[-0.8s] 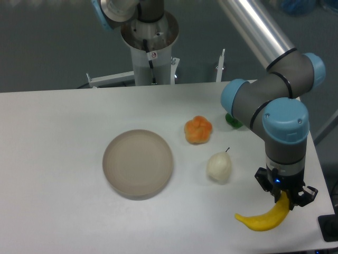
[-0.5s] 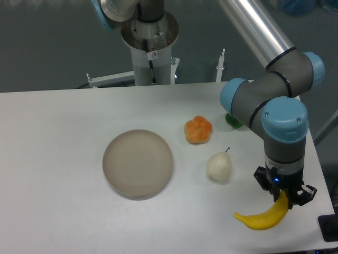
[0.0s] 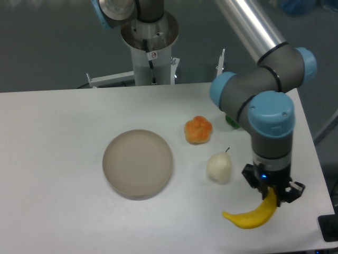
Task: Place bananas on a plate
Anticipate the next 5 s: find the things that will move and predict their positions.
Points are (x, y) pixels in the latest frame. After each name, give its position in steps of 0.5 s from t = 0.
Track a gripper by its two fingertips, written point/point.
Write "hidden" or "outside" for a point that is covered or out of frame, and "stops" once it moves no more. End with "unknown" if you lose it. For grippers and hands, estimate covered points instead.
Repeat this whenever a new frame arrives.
yellow banana: (257, 207) (208, 198) (167, 168) (146, 168) (141, 168) stops
gripper: (279, 204)/(268, 199) (227, 191)/(217, 188) (180, 157)/(171, 154) (156, 162)/(148, 161) (152, 159)/(144, 158) (152, 161)/(144, 159) (153, 162)/(144, 160) (153, 162)/(144, 159) (161, 163)/(138, 157) (186, 168)/(157, 162) (231, 170)/(200, 163)

